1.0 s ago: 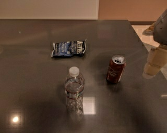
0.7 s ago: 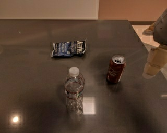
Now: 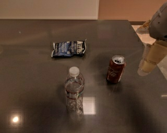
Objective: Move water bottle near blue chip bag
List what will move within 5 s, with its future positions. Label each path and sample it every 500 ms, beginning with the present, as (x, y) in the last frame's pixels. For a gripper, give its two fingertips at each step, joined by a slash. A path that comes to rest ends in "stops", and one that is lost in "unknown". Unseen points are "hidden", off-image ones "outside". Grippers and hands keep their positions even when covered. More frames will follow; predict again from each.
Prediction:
clear plastic water bottle: (75, 90) (75, 90) (75, 90) (75, 90) (75, 90) (75, 90) (74, 90) (75, 87) (78, 81) (79, 68) (77, 60)
robot gripper: (140, 74)/(136, 31) (124, 77)/(118, 34) (110, 85)/(102, 40) (96, 97)/(88, 48) (88, 104)/(77, 54) (83, 110)/(71, 58) (77, 104)/(69, 66) (73, 93)/(70, 71) (75, 85)/(74, 64) (76, 72)/(76, 52) (74, 63)/(74, 45)

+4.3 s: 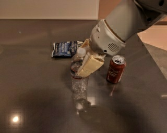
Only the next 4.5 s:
clear plastic water bottle: (80, 71) (77, 63) (75, 55) (73, 49) (71, 49) (70, 48) (71, 48) (72, 47) (73, 47) (73, 46)
robot gripper: (77, 75)/(77, 54) (75, 66)/(75, 47) (72, 57)/(72, 40) (69, 50)/(69, 35) (67, 50)/(67, 35) (66, 49)/(67, 35) (67, 49)/(68, 36) (67, 49)/(69, 36) (68, 51)/(68, 35) (69, 54)/(68, 34)

